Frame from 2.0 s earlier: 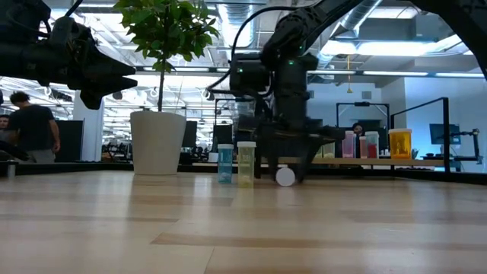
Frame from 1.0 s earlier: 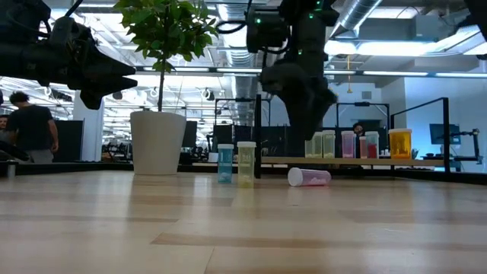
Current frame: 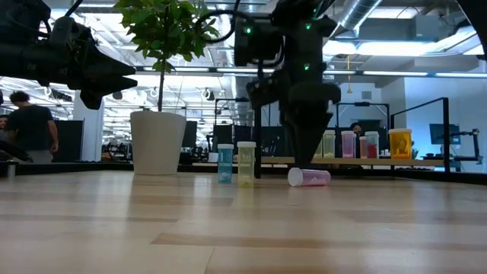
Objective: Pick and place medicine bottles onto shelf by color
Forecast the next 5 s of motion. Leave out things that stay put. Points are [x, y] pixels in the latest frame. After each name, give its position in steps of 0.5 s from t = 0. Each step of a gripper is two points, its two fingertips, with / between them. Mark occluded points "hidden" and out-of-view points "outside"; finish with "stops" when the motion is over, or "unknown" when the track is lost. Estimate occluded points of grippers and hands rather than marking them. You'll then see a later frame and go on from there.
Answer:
pink medicine bottle: [310, 177] [311, 177] [309, 177] [299, 172] [298, 128] [311, 93] [323, 97] [322, 125] [320, 153] [319, 162] [313, 163]
robot's right gripper: [300, 175]/[296, 173] [311, 205]/[305, 200] [302, 203]/[305, 199] [297, 194]/[300, 192] [280, 138]/[288, 139] [304, 101]/[313, 103] [314, 102]/[324, 106] [304, 114]/[314, 117] [306, 151]/[317, 153] [306, 160]/[317, 161] [303, 166]/[314, 168]

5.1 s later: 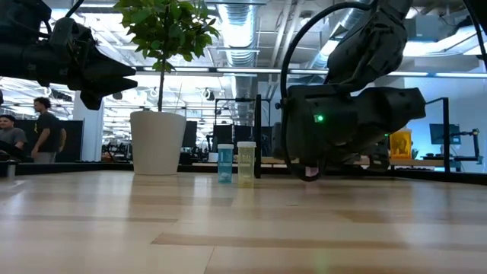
robot's right gripper: [301, 167]/[312, 169] [295, 170]/[319, 174] [302, 154]/[330, 160] [322, 113]/[353, 121] [322, 116]/[350, 119] [311, 137]/[328, 139] [308, 137]/[321, 139] [303, 157]/[316, 159] [307, 156]/[320, 158] [305, 165]/[316, 167] [306, 165]/[314, 167]

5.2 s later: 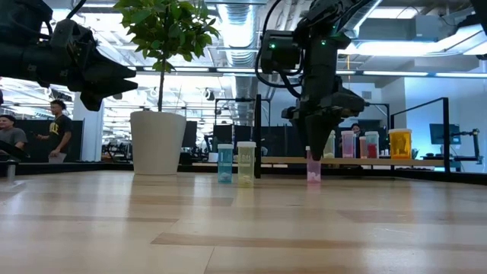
pink medicine bottle: [314, 164] [310, 141] [305, 130] [304, 134] [300, 138] [296, 143] [291, 143] [289, 141] [292, 143] stops
robot's right gripper: [305, 165]/[313, 166] [306, 139]/[313, 139] [302, 132]/[306, 131] [303, 134]/[308, 135] [299, 134]/[307, 136] [291, 132]/[301, 136] [285, 138]/[296, 140] [285, 143]/[294, 144] [289, 144]/[297, 144] [286, 146]/[292, 146] [289, 147]/[294, 147]

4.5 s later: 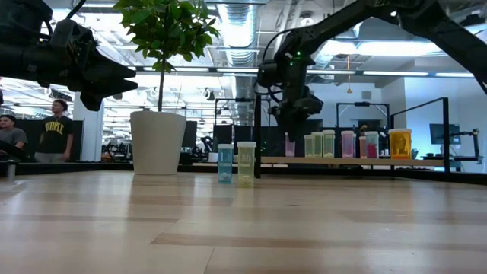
robot's right gripper: [286, 146]/[292, 146] [289, 147]/[294, 147] [287, 146]/[293, 147] [284, 141]/[293, 142] [287, 121]/[299, 120] [280, 86]/[296, 87] [267, 63]/[287, 62] [250, 65]/[279, 68] [231, 109]/[268, 111] [226, 110]/[260, 114] [221, 135]/[255, 140]

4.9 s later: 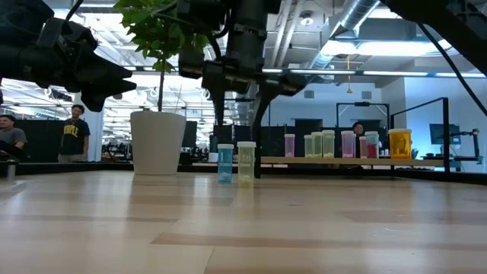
pale yellow medicine bottle: [246, 164] [247, 164] [247, 164] [247, 164] [248, 157] [263, 125] [287, 116] [293, 126] [298, 135] [296, 139] [296, 141]
robot's right gripper: [221, 132]/[254, 137] [230, 138]/[263, 141] [231, 156]/[264, 159] [226, 157]/[258, 161] [232, 158]/[250, 160] [253, 113]/[269, 115] [281, 117]/[295, 118] [290, 132]/[302, 132] [294, 134]/[304, 134] [294, 140]/[303, 140] [292, 140]/[301, 140]

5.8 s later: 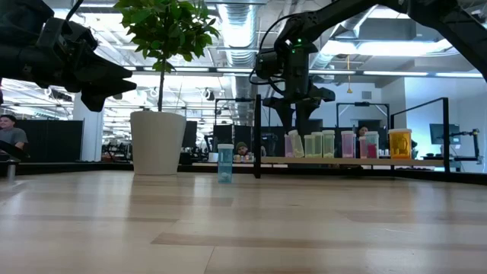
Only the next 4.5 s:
robot's right gripper: [290, 140]/[302, 140] [294, 140]/[307, 139] [298, 136]/[313, 135] [292, 107]/[311, 106] [285, 84]/[303, 83] [258, 72]/[275, 75] [214, 103]/[236, 110] [207, 124]/[241, 133] [209, 128]/[242, 136] [204, 160]/[239, 166]

